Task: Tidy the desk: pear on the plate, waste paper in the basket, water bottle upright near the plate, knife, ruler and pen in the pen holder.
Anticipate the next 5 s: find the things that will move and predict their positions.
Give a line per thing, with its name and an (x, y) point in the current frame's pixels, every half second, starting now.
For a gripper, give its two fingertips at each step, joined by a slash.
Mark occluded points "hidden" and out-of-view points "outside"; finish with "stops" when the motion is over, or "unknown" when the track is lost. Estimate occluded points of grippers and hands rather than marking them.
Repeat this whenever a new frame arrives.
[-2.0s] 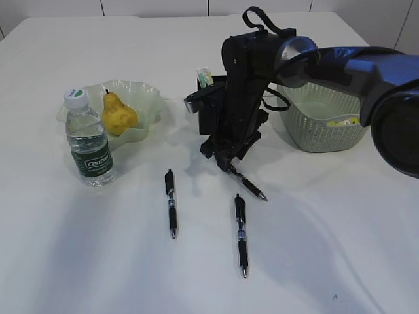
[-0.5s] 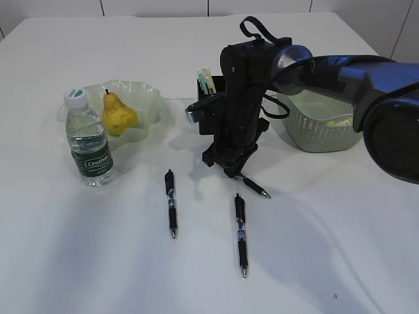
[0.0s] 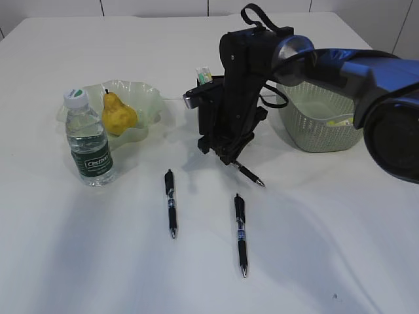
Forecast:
black pen: (236, 164) (233, 138) (230, 114) (226, 87) (222, 61) (211, 45) (207, 35) (210, 41) (213, 60) (215, 78) (221, 97)
robot's right gripper: (228, 160)/(233, 157) (225, 130)/(232, 127) (222, 104)/(229, 101) (215, 72)/(222, 70) (217, 51)/(224, 49) (206, 35)/(213, 33) (205, 32)/(212, 31) (211, 38)/(218, 37) (214, 47)/(221, 46) (214, 66)/(220, 65) (210, 66)/(224, 64)

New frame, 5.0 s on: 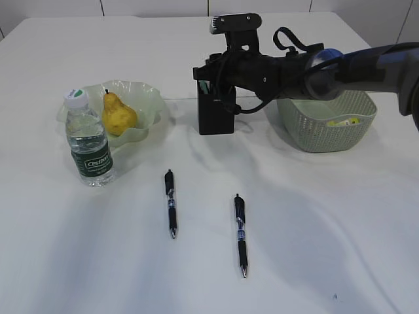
robot's right gripper: (210, 66)/(224, 64) (208, 69)/(226, 67) (209, 59)/(229, 56) (221, 74)/(242, 71) (231, 101)/(254, 101) (242, 149)/(266, 147) (231, 200)/(256, 201) (221, 193)/(246, 195) (223, 207)/(248, 207) (226, 217)/(250, 217) (230, 219)/(254, 218)

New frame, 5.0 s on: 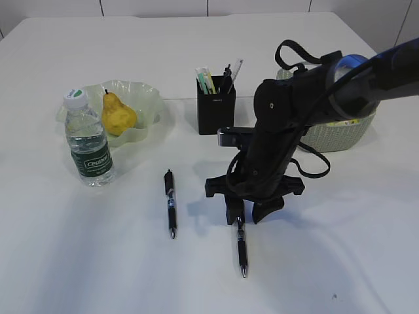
black pen: (241, 235) (241, 235) (250, 227) (242, 192) (231, 138) (221, 84) (216, 49) (205, 41) (206, 48) (209, 62) (211, 75)
robot's right gripper: (230, 219)/(254, 218) (234, 220)/(252, 219) (242, 214)/(249, 213) (235, 186)/(242, 185) (229, 127)/(235, 126) (205, 52)/(211, 50) (214, 37)/(220, 36) (203, 25)/(209, 24) (207, 29)/(213, 28) (207, 51)/(212, 50) (204, 52)/(215, 49)

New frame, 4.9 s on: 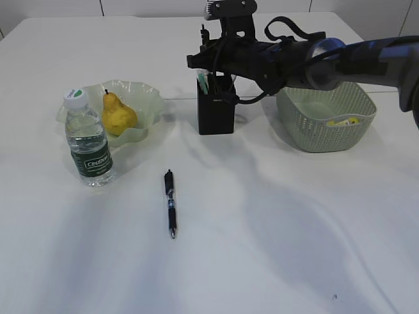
black pen: (209, 69) (217, 96) (217, 97) (217, 97) (217, 97) hidden hidden hidden hidden hidden hidden
robot's right gripper: (205, 51)/(214, 50) (208, 62)/(223, 59) (213, 36)/(230, 36) (219, 45)/(238, 45) (187, 91)/(208, 91) (158, 143)/(180, 142) (165, 174)/(186, 172) (161, 162)/(181, 161) (158, 159)/(178, 159) (159, 167)/(179, 164) (156, 160)/(175, 157)

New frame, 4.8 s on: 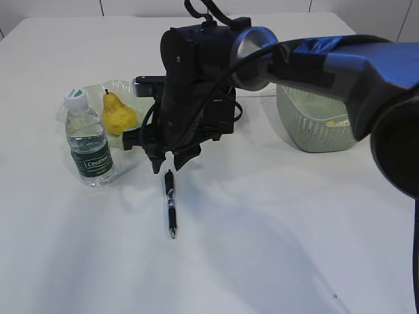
robot's right gripper: (157, 166)/(177, 164) (165, 174)/(184, 170) (159, 182)/(178, 179) (157, 186)/(177, 182) (158, 186)/(177, 182) (161, 195)/(180, 191) (158, 189)/(177, 185) (161, 188)/(180, 183) (161, 188)/(180, 183) (161, 196)/(179, 191) (166, 196)/(176, 194)

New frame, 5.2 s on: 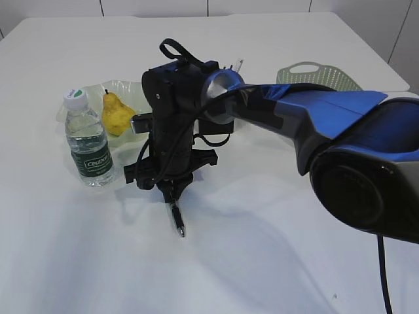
black pen: (174, 203) (163, 179) (166, 160) (178, 121) (189, 82) (200, 48) (208, 33) (212, 24) (204, 42) (202, 54) (206, 68)
robot's right gripper: (169, 195)/(175, 194) (159, 170)/(165, 169) (163, 152)/(168, 151) (167, 105)/(173, 103) (171, 50)/(177, 47) (205, 38)/(210, 35) (202, 28)/(207, 25) (207, 7)/(212, 6) (197, 40)/(201, 38) (199, 44)/(203, 42) (207, 61)/(211, 59)

